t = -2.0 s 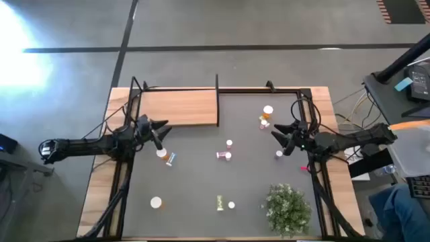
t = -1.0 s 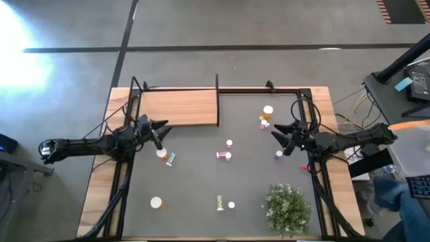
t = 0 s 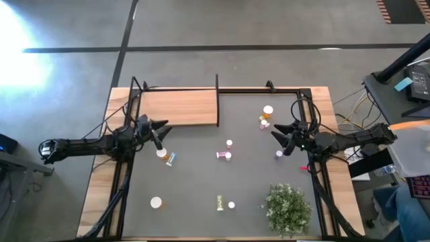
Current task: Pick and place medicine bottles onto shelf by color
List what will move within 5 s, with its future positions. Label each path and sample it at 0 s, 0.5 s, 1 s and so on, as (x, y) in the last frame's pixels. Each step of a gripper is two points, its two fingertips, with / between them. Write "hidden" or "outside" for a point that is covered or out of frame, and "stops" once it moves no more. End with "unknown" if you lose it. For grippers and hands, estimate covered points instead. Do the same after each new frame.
robot's left gripper: (168, 122)/(171, 127) (168, 122)/(171, 127) (168, 122)/(171, 127) (168, 122)/(171, 127) (168, 122)/(171, 127) (168, 122)/(171, 127) (168, 122)/(171, 127) (168, 122)/(171, 127) (168, 122)/(171, 127) (163, 115)/(168, 119) (159, 107)/(164, 110)

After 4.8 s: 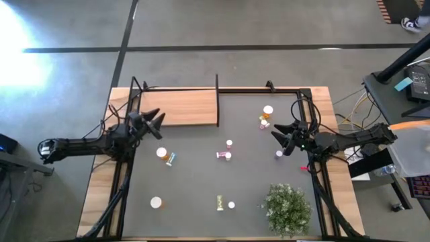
robot's left gripper: (159, 109)/(164, 113) (159, 102)/(166, 104) (171, 106)/(178, 108) (167, 122)/(175, 121) (162, 136)/(169, 135) (159, 142)/(168, 140) (154, 147)/(169, 143) (155, 151)/(171, 146) (158, 151)/(169, 147) stops

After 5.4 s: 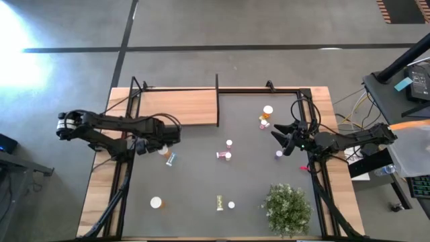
large orange medicine bottle: (165, 152) (160, 125) (158, 108) (158, 100) (156, 97) (155, 96) (155, 95) (155, 94) (155, 94) hidden hidden
robot's left gripper: (160, 147)/(168, 144) (158, 120)/(166, 118) (155, 102)/(163, 103) (156, 94)/(162, 97) (152, 91)/(159, 93) (152, 91)/(158, 94) (152, 90)/(158, 92) (151, 88)/(160, 91) (150, 84)/(162, 88) (160, 91)/(173, 94) (173, 121)/(186, 124)

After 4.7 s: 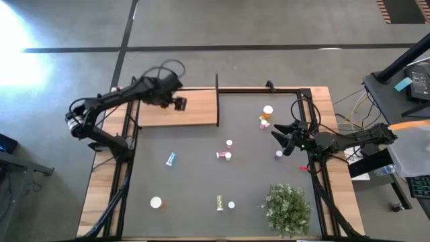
robot's left gripper: (165, 103)/(178, 106) (182, 127)/(194, 131) (201, 142)/(212, 149) (220, 148)/(230, 157) (226, 150)/(236, 159) (225, 151)/(234, 157) (227, 150)/(232, 154) (228, 150)/(232, 153) (218, 140)/(223, 142) (192, 118)/(196, 120) (170, 103)/(174, 103)

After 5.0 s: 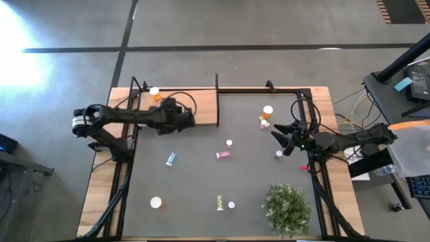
robot's left gripper: (170, 103)/(174, 103) (167, 92)/(172, 92) stops

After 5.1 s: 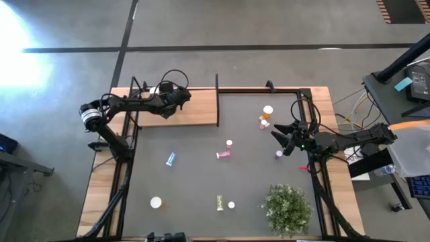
robot's left gripper: (169, 91)/(173, 90) (166, 91)/(176, 90) (168, 91)/(178, 90) (186, 104)/(196, 106) (209, 124)/(217, 129) (223, 133)/(230, 141) (228, 134)/(234, 143) (227, 134)/(234, 143) (228, 135)/(232, 140) (228, 135)/(231, 138) (225, 131)/(228, 134)

